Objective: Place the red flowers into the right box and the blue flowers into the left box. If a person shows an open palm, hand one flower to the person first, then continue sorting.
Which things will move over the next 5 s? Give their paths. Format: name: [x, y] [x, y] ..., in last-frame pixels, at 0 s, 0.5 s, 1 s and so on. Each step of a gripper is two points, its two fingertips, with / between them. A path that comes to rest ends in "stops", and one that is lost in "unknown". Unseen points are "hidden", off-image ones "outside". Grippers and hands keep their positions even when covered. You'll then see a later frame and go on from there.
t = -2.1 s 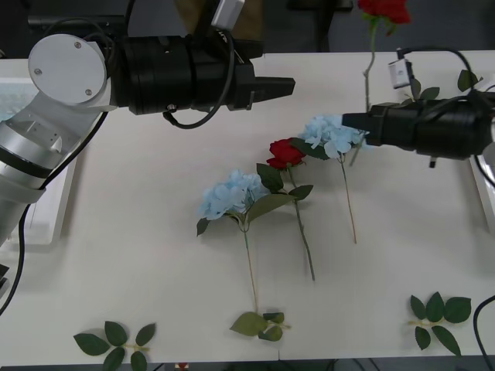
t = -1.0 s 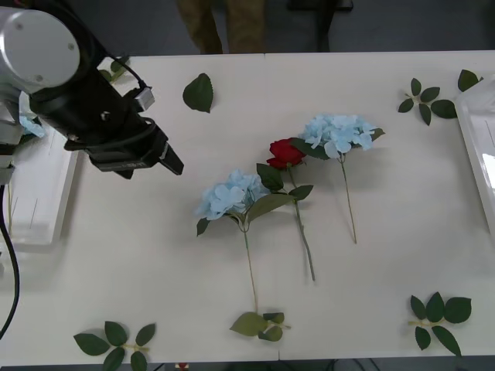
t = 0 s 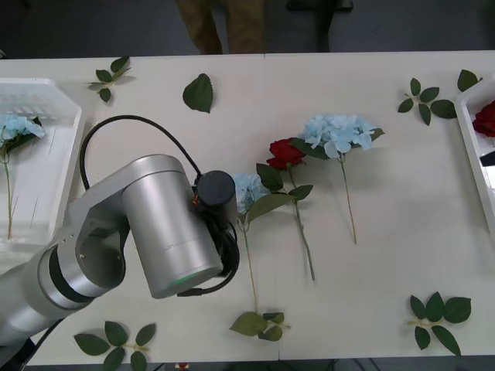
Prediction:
blue hydrangea: [242, 220] [242, 220] [242, 220] [241, 220] [228, 206] [208, 184] [188, 162] hidden hidden hidden [15, 148]
blue hydrangea: [340, 158] [340, 158] [339, 158] [334, 157] [328, 135] [323, 101] [318, 66] [310, 57] [302, 65] [287, 66] [269, 64]
robot's left gripper: [229, 261]/[178, 260] [235, 280]/[185, 284] [260, 254]/[216, 263] [256, 245]/[218, 254] [238, 250]/[236, 250] [235, 250]/[235, 250] [187, 206]/[187, 206] [86, 145]/[86, 145] outside outside outside
robot's right gripper: [487, 161]/outside [371, 181]/[397, 176] [330, 186]/[358, 184] [324, 173]/[336, 172] [328, 166]/[329, 166] [312, 118]/[312, 119] [298, 75]/[299, 75] [290, 48]/[290, 48] [284, 76]/[284, 76] [259, 93]/[259, 93] [253, 92]/[254, 92]

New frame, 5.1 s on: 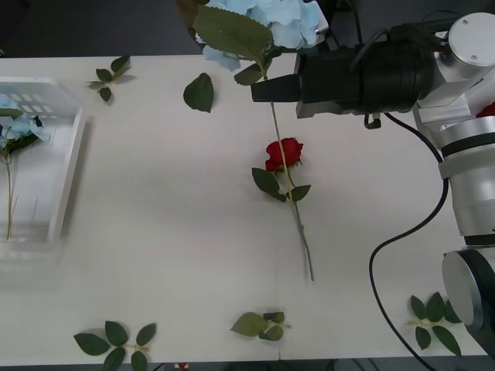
blue hydrangea: [265, 63] [263, 61] [263, 60] [263, 60] [264, 60] [264, 60] [264, 60] [266, 65] [267, 66] [222, 58] [166, 48]
robot's left gripper: outside [107, 104]/[79, 84] [157, 116]/[152, 74] [205, 137]/[206, 99] [211, 132]/[211, 135] [232, 132]/[233, 147] [283, 148]/[277, 166] [286, 152]/[284, 159] [285, 154]/[285, 154] [285, 153]/[285, 153] [269, 139]/[269, 139]
robot's right gripper: [251, 90]/[251, 90] [248, 89]/[248, 89] [248, 87]/[248, 87] [249, 89]/[249, 89] [249, 88]/[249, 88] [249, 88]/[249, 88] [249, 88]/[249, 89] [251, 93]/[251, 93] [252, 93]/[252, 93] [251, 86]/[254, 98] [316, 80]/[311, 99]

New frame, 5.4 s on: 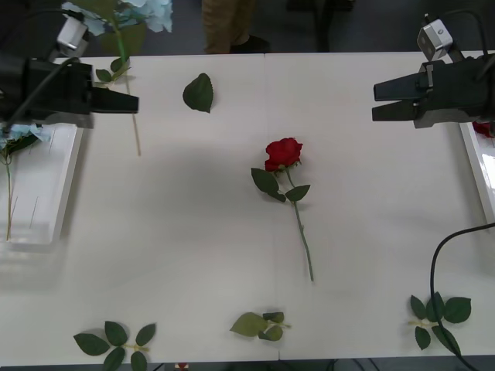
blue hydrangea: [121, 40] hidden hidden [4, 146] [15, 152] [47, 165] [64, 196] stops
red rose with leaves: [287, 193] [287, 193] [287, 193] [287, 193] [291, 193] [332, 179] [433, 128] hidden [491, 124] [487, 133] hidden
robot's left gripper: [142, 105]/[142, 105] outside outside outside outside outside outside [50, 178]/[57, 134] [155, 202]/[169, 158] [189, 238]/[199, 190] [191, 263]/[196, 214]
robot's right gripper: [375, 90]/[371, 111] [301, 147]/[327, 143] [285, 193]/[317, 183] [274, 184]/[306, 178] [280, 175]/[290, 173] [316, 162]/[317, 162] [468, 109]/[469, 109] outside outside [475, 135]/outside [406, 103]/[424, 104]

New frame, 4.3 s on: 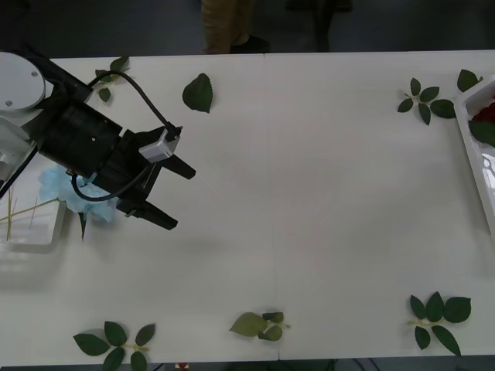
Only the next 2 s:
robot's left gripper: [176, 222]/[192, 178] [190, 264]/[196, 216] [193, 260]/[197, 211] stops
robot's right gripper: outside [431, 114]/[460, 117] [396, 128]/[401, 112] [322, 157]/[322, 134] [272, 171]/[277, 145]

